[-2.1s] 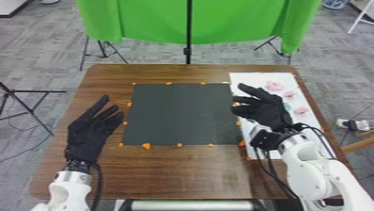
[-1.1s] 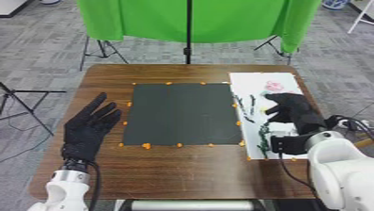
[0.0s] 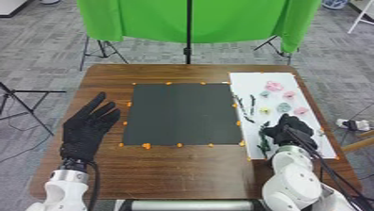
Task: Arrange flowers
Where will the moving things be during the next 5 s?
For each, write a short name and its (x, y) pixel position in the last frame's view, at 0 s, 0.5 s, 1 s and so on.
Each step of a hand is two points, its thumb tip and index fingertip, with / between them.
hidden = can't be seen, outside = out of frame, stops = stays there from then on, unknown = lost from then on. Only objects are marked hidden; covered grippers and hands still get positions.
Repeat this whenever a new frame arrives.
leafy green sprig: (264, 139) (264, 139) hidden (259, 134) (233, 123) (185, 125) (160, 132) (157, 132) stops
left hand: (76, 118)/(103, 94) (77, 118)/(104, 95) (76, 118)/(103, 94) (75, 117)/(102, 94) (73, 116)/(101, 92) (84, 105)/(114, 82) (103, 87)/(136, 66) (110, 83)/(144, 64) (103, 86)/(135, 64) (83, 100)/(113, 77) (67, 112)/(95, 87)
right hand: (264, 131)/(276, 127) (259, 139)/(266, 132) (253, 138)/(261, 130) (255, 133)/(262, 126) (230, 118)/(237, 112) (182, 117)/(187, 110) (158, 125)/(161, 118) (157, 127)/(162, 119) (156, 123)/(161, 115) (216, 106)/(225, 101) (272, 99)/(284, 96)

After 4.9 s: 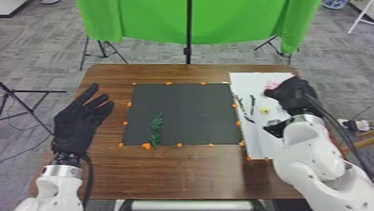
thin branched stem with green tufts: hidden (306, 141) (307, 142) (308, 142) (307, 142) (294, 123) (209, 109) (193, 117) (176, 125) (168, 129) (169, 129)
right hand: (265, 93)/(277, 89) (299, 126)/(312, 121) (316, 139)/(327, 135) (313, 139)/(325, 133) (307, 144)/(316, 138) (297, 123)/(306, 118) (215, 110)/(221, 104) (195, 117)/(200, 111) (174, 124)/(179, 117) (164, 126)/(167, 118) (165, 123)/(169, 113)

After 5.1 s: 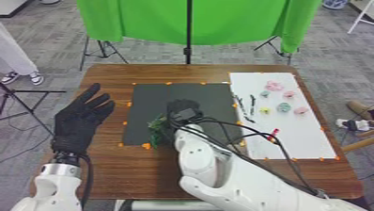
dark green forked stem: (245, 108) hidden (245, 108) hidden (246, 108) (247, 105) (234, 100) (212, 102) (202, 125) stops
right hand: (165, 122)/(170, 112) (224, 88)/(238, 78) (237, 103)/(245, 97) (238, 106)/(242, 98) (240, 106)/(245, 98) (247, 102)/(254, 94) (233, 95)/(242, 88) (209, 96)/(219, 90) (203, 119)/(216, 115) (209, 117)/(221, 113) (203, 120)/(216, 116)

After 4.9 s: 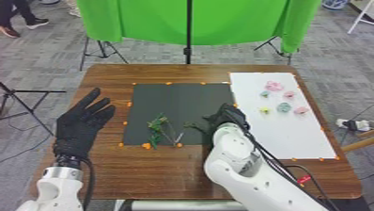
right hand: (205, 119)/(219, 115) (199, 124)/(208, 118) (193, 129)/(197, 122) (187, 132)/(187, 125) (181, 139)/(187, 127) (183, 135)/(192, 119) (191, 131)/(199, 115) (217, 122)/(226, 108) (243, 113)/(252, 102) (259, 111)/(267, 102) (260, 115)/(266, 108)

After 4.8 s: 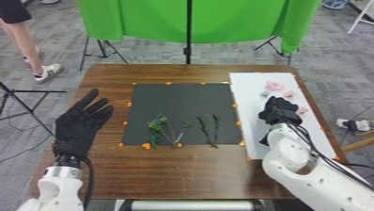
left hand: (67, 115)/(95, 91) (67, 115)/(96, 92) (66, 110)/(96, 86) (68, 78)/(102, 53) (70, 75)/(103, 50) (64, 87)/(97, 61) (58, 98)/(90, 72) (58, 111)/(86, 86) stops
right hand: (260, 115)/(267, 108) (259, 114)/(265, 107) (188, 102)/(191, 95) (124, 125)/(122, 114) (131, 123)/(129, 110) (133, 116)/(133, 102) (135, 110)/(138, 94) (222, 94)/(229, 84) (274, 99)/(284, 92) (275, 110)/(285, 103) (274, 112)/(282, 104)

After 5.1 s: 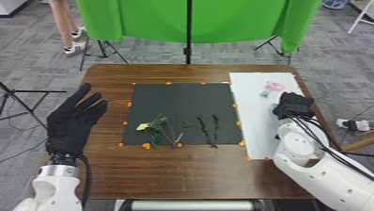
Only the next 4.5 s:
round pale blue flower: (277, 108) (276, 106) (211, 92) (144, 105) (153, 104) (154, 109) (156, 115) stops
left hand: (60, 110)/(88, 86) (60, 111)/(88, 86) (56, 109)/(85, 84) (62, 86)/(93, 60) (67, 81)/(100, 55) (66, 85)/(99, 60) (66, 90)/(98, 65) (64, 98)/(95, 73) (61, 103)/(91, 79) (62, 98)/(89, 83)
right hand: (274, 112)/(282, 104) (273, 110)/(280, 103) (213, 97)/(217, 88) (147, 110)/(144, 98) (154, 107)/(151, 96) (157, 108)/(154, 96) (159, 109)/(157, 96) (165, 87)/(168, 71) (239, 81)/(248, 67) (286, 100)/(297, 92)

